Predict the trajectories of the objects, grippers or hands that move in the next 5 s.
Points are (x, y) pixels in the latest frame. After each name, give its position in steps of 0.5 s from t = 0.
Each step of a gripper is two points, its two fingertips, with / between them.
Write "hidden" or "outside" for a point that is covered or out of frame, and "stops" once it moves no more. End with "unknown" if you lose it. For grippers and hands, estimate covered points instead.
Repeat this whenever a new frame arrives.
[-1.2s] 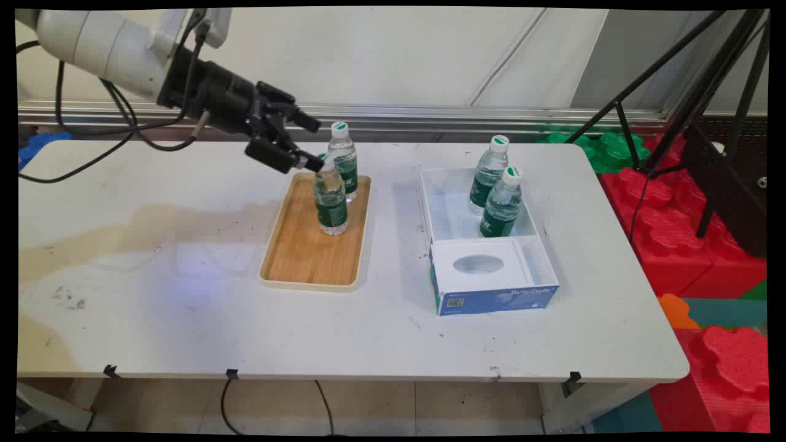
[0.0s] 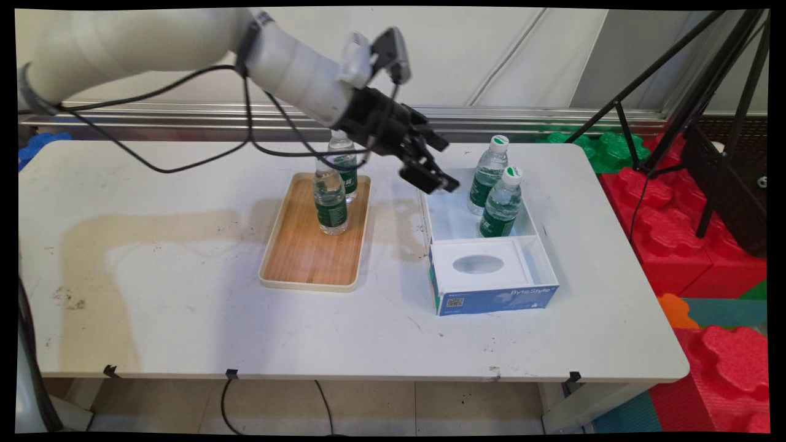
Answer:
water bottle with green label: (501, 209) (501, 209) (501, 209) (501, 209) (502, 209) (502, 208) (497, 198) (485, 179) (458, 157) (427, 143) (376, 158)
black robot gripper: (456, 187)/(445, 145) (482, 205)/(473, 165) (504, 214)/(493, 176) (514, 220)/(503, 182) (520, 218)/(509, 188) (520, 212)/(512, 192) (517, 201)/(508, 181) (506, 182)/(497, 161) (479, 162)/(471, 139) (446, 148)/(440, 124) (394, 164)/(389, 139)

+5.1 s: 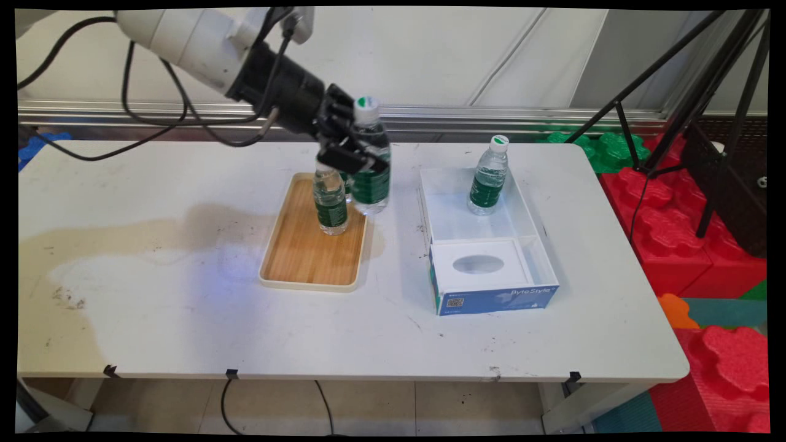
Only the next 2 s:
water bottle with green label: (370, 160) (336, 186) (325, 206) (326, 218) (330, 224)
black robot gripper: (387, 166)/(382, 141) (352, 194)/(351, 169) (340, 215)/(340, 190) (340, 226)/(341, 201) (344, 232)/(344, 207)

